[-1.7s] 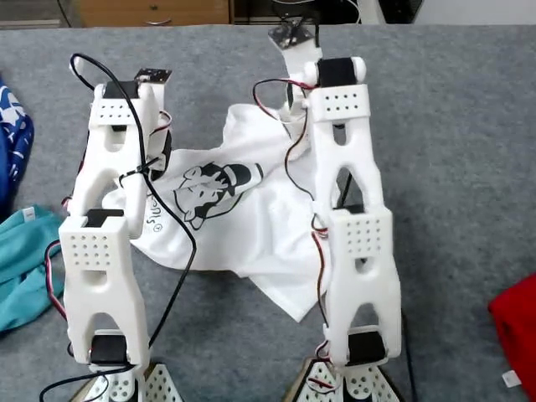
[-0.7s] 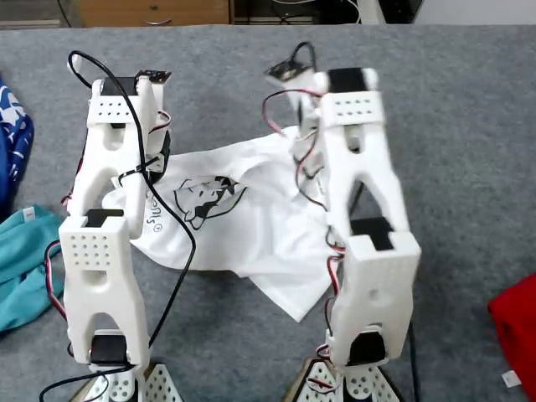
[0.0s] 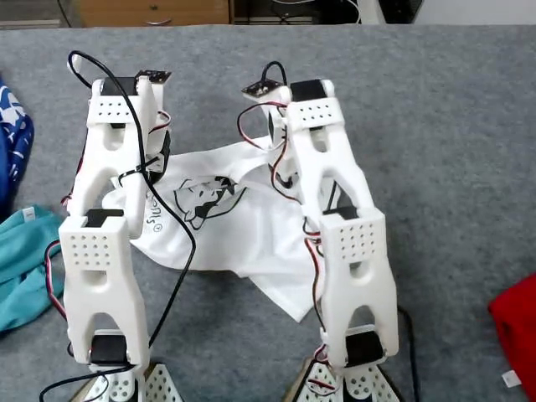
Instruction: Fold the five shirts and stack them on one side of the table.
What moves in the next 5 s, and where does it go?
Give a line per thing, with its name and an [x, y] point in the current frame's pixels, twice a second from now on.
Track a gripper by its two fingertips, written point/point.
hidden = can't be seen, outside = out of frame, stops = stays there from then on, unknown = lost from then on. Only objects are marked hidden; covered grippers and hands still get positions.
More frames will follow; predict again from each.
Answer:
left gripper: [148, 174]/[142, 174] [148, 174]/[142, 174] [145, 165]/[138, 165] [140, 150]/[133, 150] [134, 134]/[128, 134] stops
right gripper: [287, 185]/[306, 175] [291, 173]/[304, 167] [297, 168]/[309, 163] [303, 167]/[319, 160] [309, 165]/[329, 158] [302, 173]/[327, 163] [298, 177]/[322, 167] [292, 181]/[315, 170] [291, 188]/[311, 177] [292, 188]/[304, 181] [295, 165]/[302, 161]

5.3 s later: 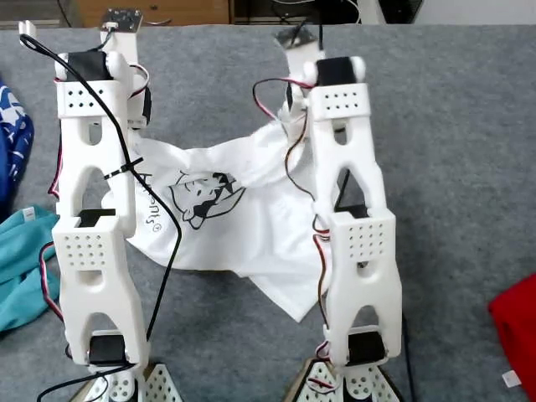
white printed T-shirt: [236, 207] [239, 172] [253, 151] [291, 154] [300, 193] [286, 215] [255, 215] [255, 220] [255, 225] stops
left gripper: [133, 131]/[126, 131] [121, 70]/[113, 70] [87, 46]/[78, 46] [48, 66]/[35, 65] [56, 142]/[43, 141] [84, 169]/[73, 168] [123, 144]/[115, 144] [130, 153]/[122, 153] [138, 162]/[130, 162] [142, 168]/[135, 168] [142, 168]/[135, 168]
right gripper: [297, 129]/[305, 127] [368, 36]/[377, 36] [400, 12]/[411, 11] [485, 30]/[501, 29] [494, 23]/[511, 22] [459, 25]/[489, 19] [381, 54]/[428, 42] [339, 100]/[379, 89] [297, 146]/[329, 136] [269, 175]/[295, 166] [266, 176]/[285, 169]

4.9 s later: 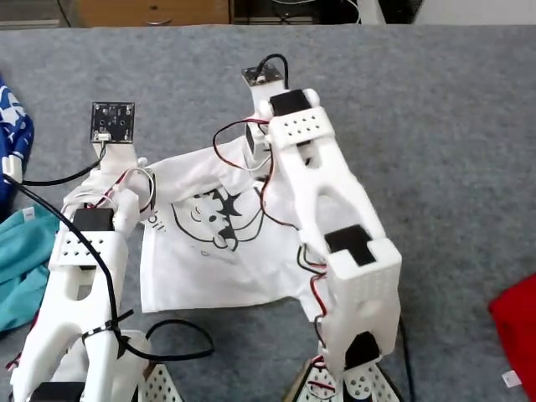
white printed T-shirt: [255, 228] [255, 228] [256, 225] [261, 216] [262, 210] [261, 209] [260, 214] [261, 221] [267, 230] [273, 238] [274, 244]
left gripper: [142, 168]/[135, 168] [142, 168]/[135, 168] [142, 167]/[134, 167] [131, 146]/[124, 146] [108, 131]/[99, 131] [110, 124]/[100, 124] [126, 140]/[118, 140] [144, 169]/[137, 169] [161, 216]/[155, 214] [172, 247]/[165, 245] [180, 274]/[174, 271]
right gripper: [265, 177]/[286, 169] [271, 174]/[281, 171] [292, 139]/[301, 137] [336, 77]/[345, 77] [373, 63]/[383, 62] [376, 63]/[386, 62] [349, 79]/[359, 79] [336, 116]/[346, 114] [365, 186]/[374, 185] [379, 250]/[387, 249] [383, 285]/[391, 284]

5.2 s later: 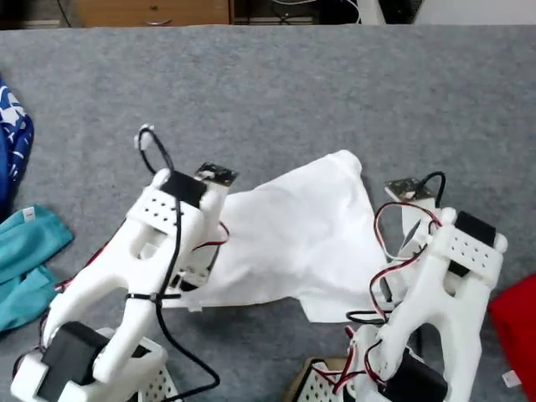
white printed T-shirt: [275, 246] [275, 246] [275, 248] [273, 249] [271, 249] [270, 249] [270, 245] [269, 239] [268, 238] [264, 235] [255, 229]
left gripper: [184, 286]/[178, 283] [180, 289]/[173, 286] [177, 301]/[169, 298] [188, 309]/[156, 296] [198, 253]/[154, 245] [188, 240]/[159, 231] [172, 238]/[159, 235] [161, 215]/[152, 213] [156, 201]/[148, 200] [147, 205]/[139, 205] [134, 203]/[125, 203]
right gripper: [386, 296]/[394, 296] [386, 297]/[394, 297] [389, 306]/[399, 306] [387, 305]/[411, 307] [420, 275]/[447, 274] [362, 173]/[389, 144] [351, 175]/[367, 165] [355, 164]/[366, 160] [362, 159]/[371, 155] [357, 168]/[366, 165] [359, 158]/[371, 154]

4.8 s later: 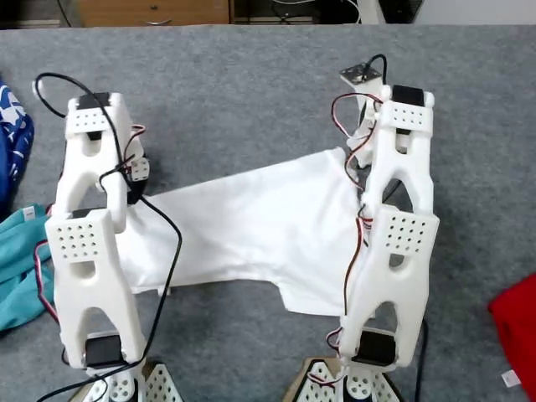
left gripper: [133, 203]/[125, 203] [135, 203]/[126, 203] [137, 201]/[128, 201] [129, 200]/[120, 200] [98, 183]/[90, 184] [88, 180]/[79, 181] [99, 193]/[89, 194] [110, 206]/[100, 207] [110, 213]/[100, 215] stops
right gripper: [362, 168]/[370, 165] [356, 143]/[371, 137] [332, 164]/[343, 160] [328, 173]/[337, 169] [334, 173]/[342, 169] [335, 193]/[344, 187] [336, 228]/[344, 217] [336, 263]/[345, 248] [333, 297]/[340, 273] [331, 311]/[337, 284] [325, 317]/[331, 290]

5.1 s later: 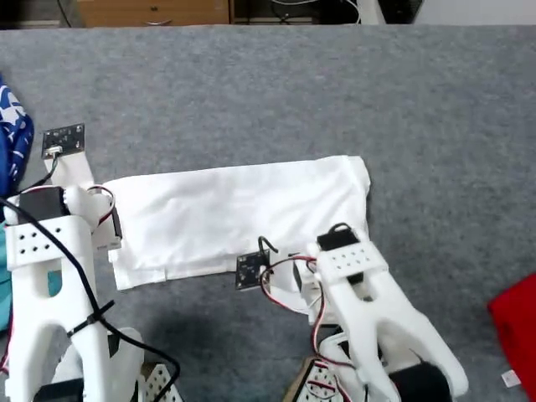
white printed T-shirt: [247, 226] [247, 226] [247, 227] [242, 224] [237, 220] stops
right gripper: [323, 318]/[329, 291] [322, 312]/[326, 300] [328, 294]/[331, 286] [325, 260]/[327, 252] [321, 227]/[323, 219] [315, 213]/[318, 204] [318, 209]/[326, 185] [332, 216]/[343, 188] [311, 206]/[326, 184] [302, 181]/[320, 162] [333, 172]/[353, 152]

